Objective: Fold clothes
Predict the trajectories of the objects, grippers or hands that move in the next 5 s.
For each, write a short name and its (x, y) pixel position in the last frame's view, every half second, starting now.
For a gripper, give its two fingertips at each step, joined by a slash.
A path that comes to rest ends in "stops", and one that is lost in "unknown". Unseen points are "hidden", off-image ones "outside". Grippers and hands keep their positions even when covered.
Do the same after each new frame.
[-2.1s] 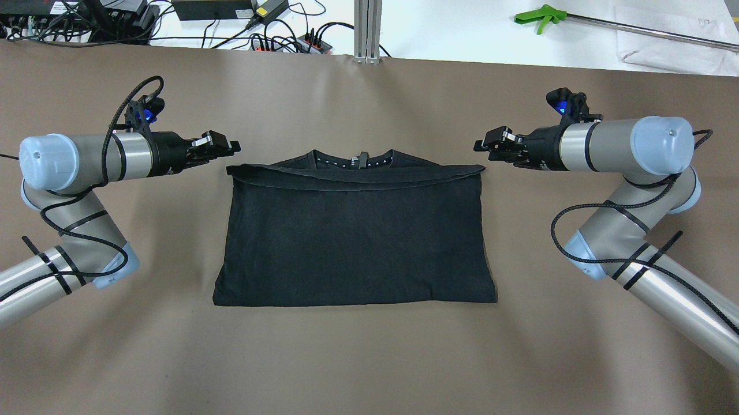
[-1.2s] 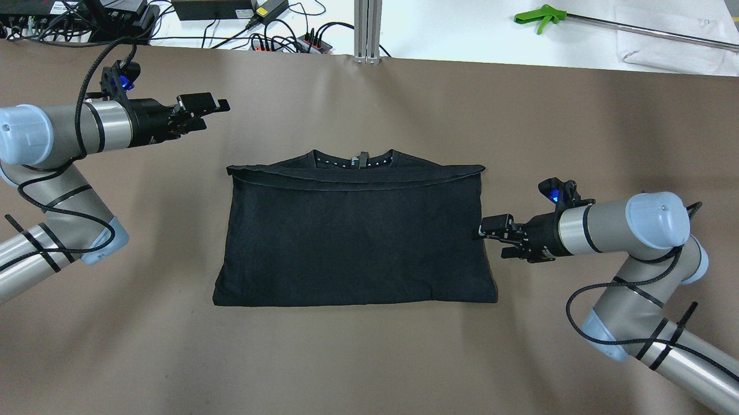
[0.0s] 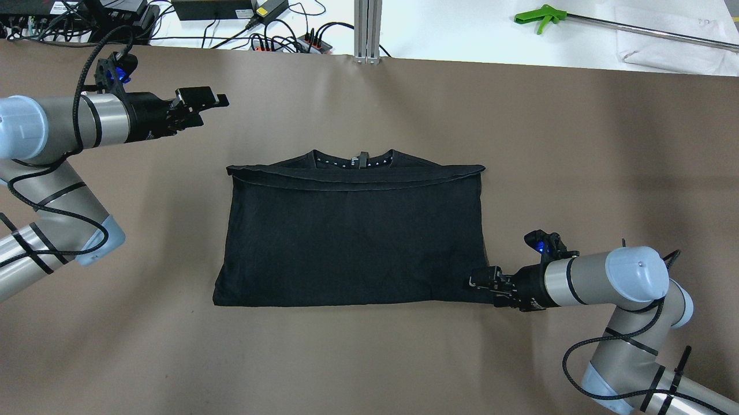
black T-shirt: (356, 233) (356, 233) (356, 233) (356, 233) (353, 234) (349, 256) (344, 283) stops
robot's left gripper: (205, 119)/(228, 101) (207, 120)/(230, 103) (207, 121)/(230, 103) (210, 120)/(233, 102) (210, 120)/(234, 102) (209, 118)/(233, 102) (206, 120)/(231, 104) (204, 123)/(229, 107) (198, 138)/(224, 123) (175, 195)/(203, 181) (186, 229)/(214, 218)
robot's right gripper: (466, 285)/(495, 302) (473, 287)/(502, 303) (472, 288)/(499, 303) (478, 293)/(484, 296) (471, 296)/(472, 297) (440, 343)/(442, 344) (407, 406)/(409, 407) (410, 408)/(423, 409) (454, 326)/(484, 336) (461, 265)/(491, 278) (465, 244)/(495, 258)

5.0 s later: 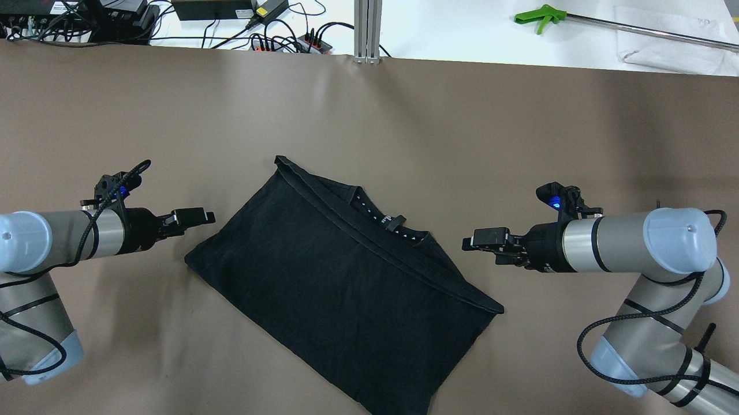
black T-shirt: (344, 287) (344, 287) (344, 287) (344, 287) (347, 285) (349, 283) (351, 276) (351, 257) (356, 235) (352, 225) (352, 227)
robot's left gripper: (186, 228)/(214, 217) (178, 243)/(206, 233) (179, 254)/(208, 244) (185, 261)/(214, 252) (197, 262)/(216, 256) (212, 257)/(213, 256) (233, 211)/(234, 210) (253, 158)/(254, 158) (302, 118)/(304, 118) (301, 105)/(303, 104) (276, 96)/(305, 87)

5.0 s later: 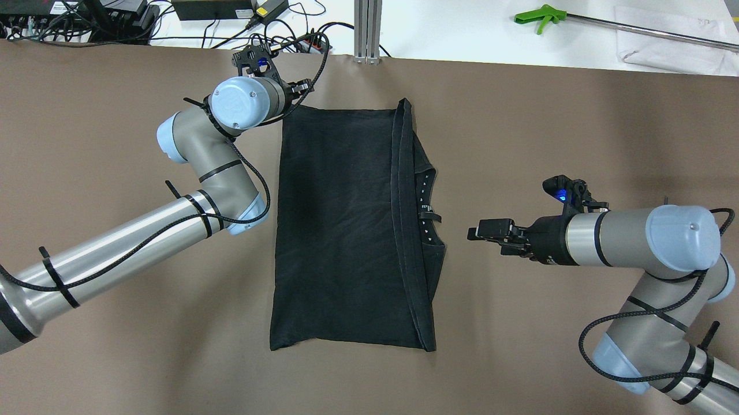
robot's left gripper: (276, 97)/(305, 88) (270, 86)/(305, 74) (254, 89)/(288, 78) (247, 92)/(281, 81) (245, 92)/(279, 82) (245, 93)/(279, 82) stops
robot's right gripper: (470, 234)/(501, 249) (459, 235)/(495, 239) (425, 226)/(466, 226) (394, 207)/(434, 204) (372, 191)/(410, 188) (378, 193)/(414, 187) (389, 203)/(421, 198) (390, 205)/(418, 200) (397, 204)/(412, 202) (398, 205)/(414, 202) (408, 202)/(421, 200)

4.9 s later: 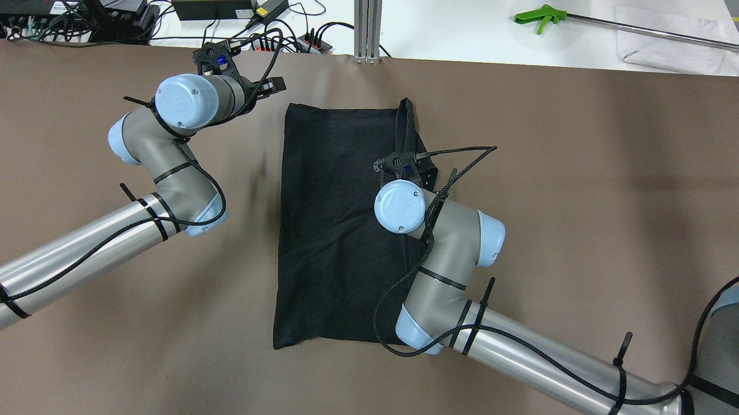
robot's left gripper: (246, 98)/(280, 87) (247, 99)/(280, 88) (247, 100)/(281, 89) (252, 104)/(286, 94) (258, 106)/(291, 96) (263, 107)/(296, 97) (265, 105)/(298, 95) (260, 95)/(294, 84) (224, 74)/(258, 65) (217, 69)/(251, 61) (218, 69)/(252, 61)
robot's right gripper: (404, 204)/(419, 202) (412, 195)/(425, 193) (419, 187)/(431, 184) (430, 191)/(443, 189) (440, 187)/(453, 184) (453, 181)/(467, 178) (436, 161)/(467, 156) (391, 135)/(428, 131) (374, 138)/(410, 135) (381, 152)/(415, 150) (402, 155)/(435, 154)

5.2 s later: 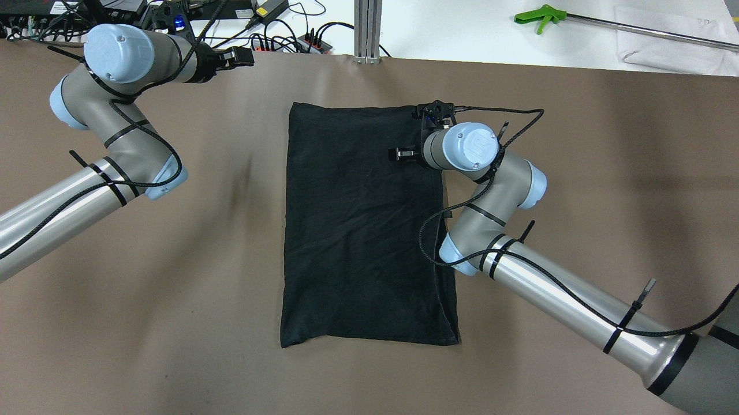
robot's left gripper: (218, 70)/(252, 61) (218, 69)/(252, 60) (222, 65)/(256, 56) (226, 61)/(260, 52) (229, 59)/(264, 50) (229, 59)/(264, 50) (229, 59)/(263, 50) (228, 60)/(263, 51) stops
robot's right gripper: (415, 155)/(448, 154) (419, 136)/(453, 139) (399, 162)/(434, 174) (390, 230)/(424, 244) (414, 252)/(448, 265) (418, 251)/(452, 264) (412, 259)/(447, 274) (411, 291)/(445, 306) (408, 313)/(443, 327) (403, 319)/(438, 332) (382, 310)/(412, 323)

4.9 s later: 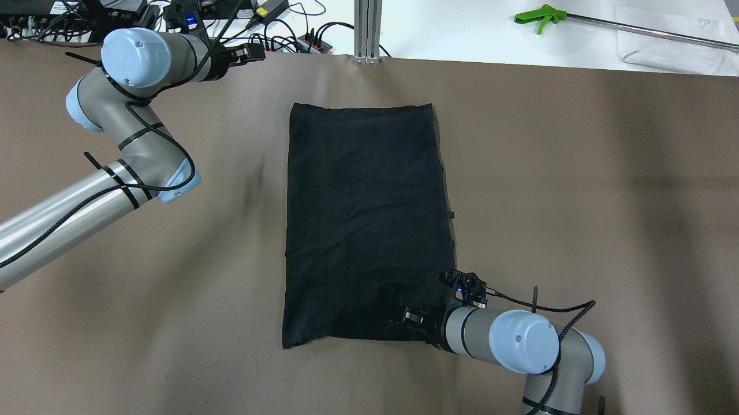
black T-shirt: (368, 226) (365, 224) (361, 222) (360, 221) (359, 220) (360, 218) (360, 218) (360, 218) (362, 224) (365, 232) (369, 246)
robot's left gripper: (227, 64)/(262, 55) (226, 66)/(261, 58) (230, 68)/(265, 60) (224, 128)/(255, 114) (240, 226)/(270, 209) (253, 294)/(283, 283) (259, 314)/(289, 305) (274, 315)/(303, 307) (288, 309)/(300, 306) (301, 304)/(302, 304) (304, 303)/(305, 303)
robot's right gripper: (389, 313)/(422, 326) (384, 309)/(391, 312) (384, 307)/(386, 308) (379, 301)/(381, 302) (380, 293)/(382, 294) (383, 291)/(385, 292) (384, 290)/(386, 291) (385, 290)/(387, 291) (385, 291)/(387, 292) (385, 297)/(388, 298) (394, 341)/(396, 342)

